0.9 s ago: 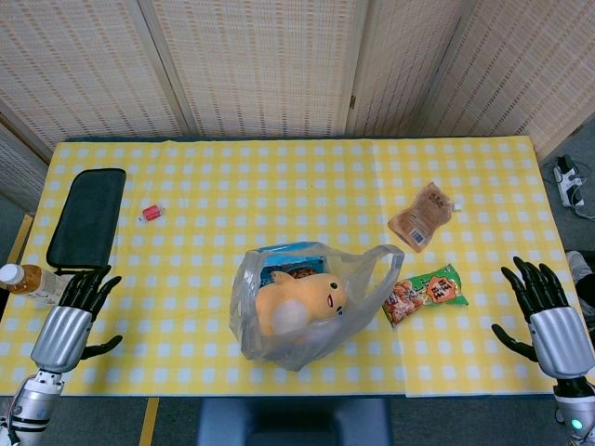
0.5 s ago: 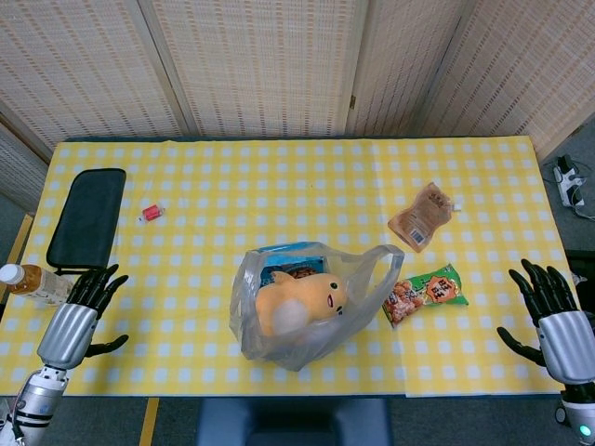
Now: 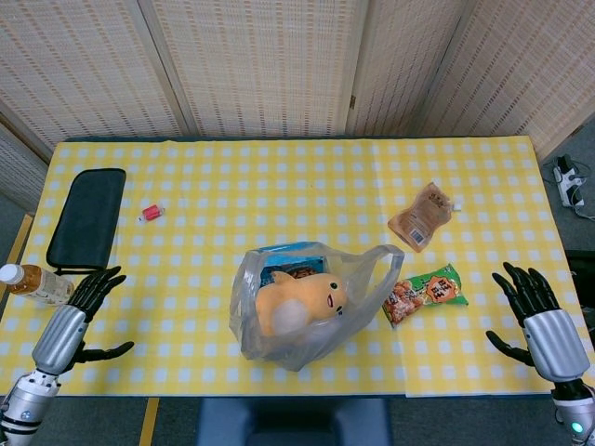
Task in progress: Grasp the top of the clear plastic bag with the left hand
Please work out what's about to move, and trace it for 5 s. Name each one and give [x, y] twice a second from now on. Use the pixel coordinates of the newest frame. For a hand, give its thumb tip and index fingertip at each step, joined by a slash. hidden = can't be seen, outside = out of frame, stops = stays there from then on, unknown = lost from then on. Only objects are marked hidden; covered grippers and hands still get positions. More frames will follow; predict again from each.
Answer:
left robot hand: [133, 344]/[125, 276] [115, 376]/[161, 290] [144, 390]/[202, 311] [175, 388]/[228, 314] [187, 380]/[238, 306] [206, 375]/[258, 307] [218, 374]/[268, 308] [232, 367]/[278, 300] [264, 369]/[311, 306] [290, 353]/[329, 294] [303, 348]/[338, 288]
right robot hand: [487, 333]/[493, 274] [482, 336]/[487, 277] [482, 338]/[486, 279] [482, 340]/[487, 281] [478, 342]/[482, 282] [480, 340]/[484, 281] [482, 339]/[486, 280] [484, 336]/[491, 276] [482, 336]/[488, 276] [488, 338]/[496, 277] [488, 342]/[496, 281]

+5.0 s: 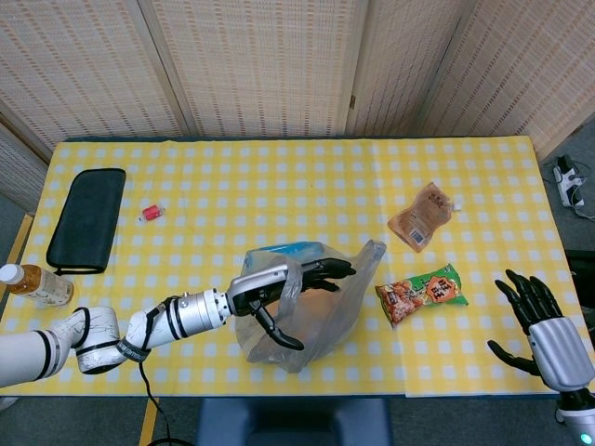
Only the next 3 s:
left robot hand: [303, 348]/[338, 288] [318, 343]/[349, 285] [335, 345]/[371, 290] [344, 351]/[379, 308] [352, 361]/[363, 352] [351, 324]/[346, 333] [324, 290]/[310, 308]
right robot hand: [488, 342]/[496, 281] [492, 346]/[499, 284] [487, 354]/[490, 291] [488, 356]/[489, 291] [487, 360]/[489, 295] [491, 356]/[494, 292] [487, 358]/[488, 294]

